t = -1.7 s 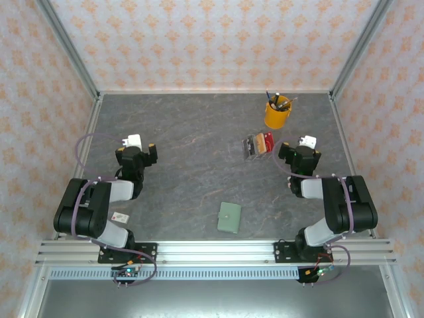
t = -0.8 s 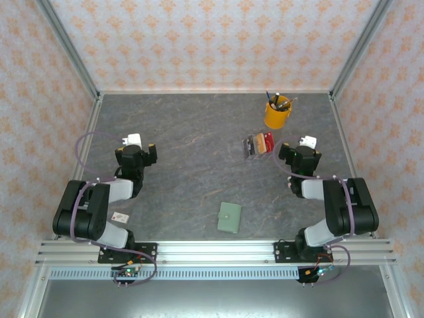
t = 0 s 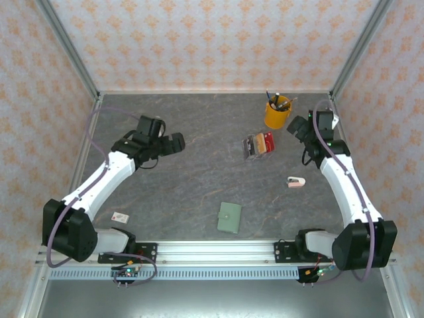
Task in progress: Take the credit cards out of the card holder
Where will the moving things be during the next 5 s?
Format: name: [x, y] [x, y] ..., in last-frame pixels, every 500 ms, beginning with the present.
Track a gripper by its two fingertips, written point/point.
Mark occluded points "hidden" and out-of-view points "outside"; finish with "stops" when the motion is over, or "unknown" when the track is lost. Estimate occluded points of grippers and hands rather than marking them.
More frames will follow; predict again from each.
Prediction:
green card holder: [229, 217] [229, 217] [229, 217] [230, 218] [230, 218] [211, 195] [197, 184] stops
left gripper: [176, 138]/[179, 150] [200, 164]/[202, 175] [224, 189]/[226, 201] [224, 194]/[225, 202] [225, 199]/[224, 204] [205, 178]/[204, 183] [181, 165]/[175, 174] [162, 151]/[143, 174] [160, 151]/[141, 174] [173, 152]/[153, 172] [189, 168]/[171, 177]
right gripper: [290, 131]/[298, 122] [274, 134]/[282, 125] [258, 138]/[266, 129] [258, 138]/[265, 129] [258, 138]/[265, 129] [248, 142]/[255, 133] [217, 163]/[220, 151] [192, 192]/[190, 177] [194, 197]/[188, 179] [201, 189]/[197, 175] [202, 183]/[201, 171]

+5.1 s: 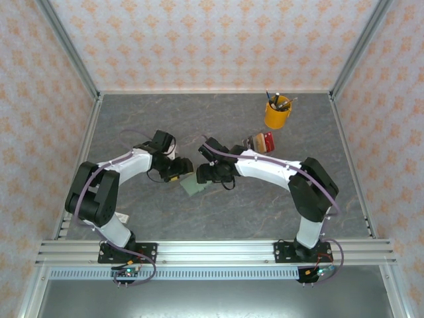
green card holder: [195, 183] [203, 183] [205, 181] [207, 179] [210, 174] stops
left gripper: [191, 172]/[174, 180] [199, 184]/[186, 190] [201, 183]/[190, 189] [203, 181]/[195, 186] [205, 176]/[204, 178] stops
right gripper: [202, 182]/[201, 170] [207, 179]/[207, 169] [213, 180]/[210, 172] [216, 179]/[212, 173] [213, 172]/[213, 168] [215, 174]/[209, 170] [217, 175]/[210, 171] stops

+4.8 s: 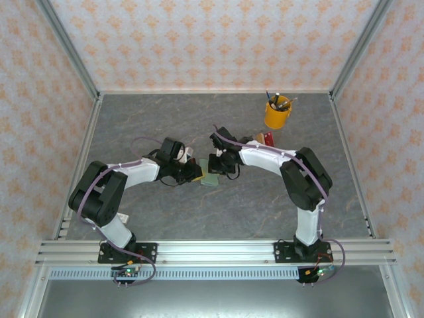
green card holder: [209, 172] [209, 172] [208, 173] [204, 174] [201, 174] [203, 168] [199, 170] [203, 170] [206, 170] stops
left gripper: [205, 175]/[205, 176] [205, 175]/[204, 177] [203, 174]/[200, 177] [198, 168]/[182, 176] [192, 162]/[165, 176] [180, 161]/[155, 179] [183, 161]/[160, 178] [193, 164]/[175, 176] [198, 167]/[186, 175] [200, 168]/[190, 174] [205, 168]/[196, 174]
right gripper: [215, 173]/[211, 171] [219, 172]/[216, 171] [221, 172]/[219, 170] [218, 172]/[216, 171] [214, 171]/[213, 170] [208, 159]/[207, 157] [210, 164]/[210, 162] [222, 167]/[221, 165] [223, 169]/[223, 167] stops

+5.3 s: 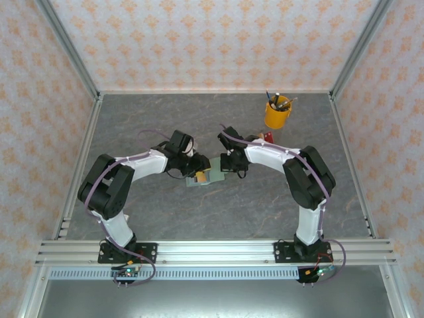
gold credit card with black stripe: [199, 173] [200, 173] [199, 173] [199, 173] [199, 173] [199, 173] [199, 173] [203, 170] [207, 166] [209, 156] [206, 142]
left gripper: [210, 169]/[201, 174] [209, 170]/[201, 174] [212, 164]/[200, 171] [194, 159]/[184, 166] [193, 165]/[187, 170] [193, 172]/[189, 174] [193, 172]/[189, 174] [193, 168]/[187, 172] [193, 163]/[184, 169] [197, 152]/[186, 161] [203, 139]/[195, 149]
right gripper: [223, 172]/[222, 170] [223, 172]/[222, 170] [225, 168]/[223, 164] [223, 167]/[214, 163] [216, 170]/[208, 166] [209, 172]/[202, 169] [207, 173]/[204, 171] [209, 170]/[207, 168] [213, 166]/[212, 164] [214, 156]/[214, 154] [212, 143]/[212, 141]

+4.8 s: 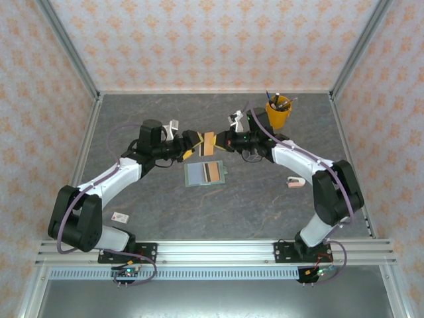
gold credit card with black stripe: [207, 144] [206, 140] [205, 135] [231, 131] [259, 134] [261, 142] [261, 144] hidden hidden [261, 144] [261, 144]
left gripper: [203, 140]/[193, 152] [204, 138]/[198, 145] [205, 136]/[202, 139] [193, 138]/[189, 147] [175, 140]/[175, 153] [172, 141]/[172, 154] [174, 143]/[168, 157] [181, 155]/[158, 172] [185, 159]/[161, 176] [190, 161]/[169, 176] [199, 167]/[188, 173]
right gripper: [213, 144]/[213, 142] [211, 140]/[211, 138] [208, 135]/[208, 133] [234, 132]/[234, 130] [259, 134]/[259, 132] [260, 139]/[258, 137] [261, 140]/[255, 138] [239, 154]/[231, 151] [220, 164]/[213, 161] [213, 167]/[205, 165] [217, 167]/[211, 165]

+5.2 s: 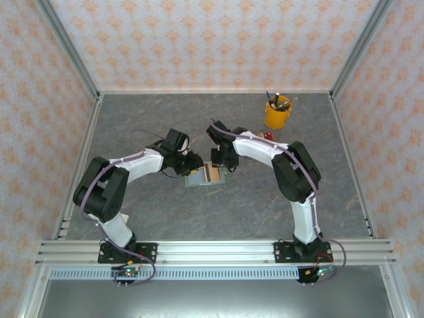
green card holder: [205, 174] [205, 174] [205, 174] [205, 174] [205, 174] [205, 174] [205, 174] [204, 174] [201, 174] [197, 174] [194, 174]
left gripper: [202, 168]/[196, 172] [204, 168]/[201, 170] [205, 169]/[201, 172] [207, 169]/[202, 172] [208, 169]/[203, 172] [208, 171]/[202, 174] [209, 170]/[204, 173] [207, 170]/[204, 173] [203, 169]/[201, 171] [197, 170]/[196, 172] [189, 171]/[187, 173]
right gripper: [219, 168]/[213, 166] [217, 168]/[212, 166] [217, 168]/[212, 166] [217, 168]/[212, 166] [217, 168]/[212, 166] [218, 168]/[213, 166] [218, 168]/[213, 166] [219, 168]/[213, 166] [220, 167]/[214, 165] [216, 168]/[210, 165] [212, 171]/[205, 168]

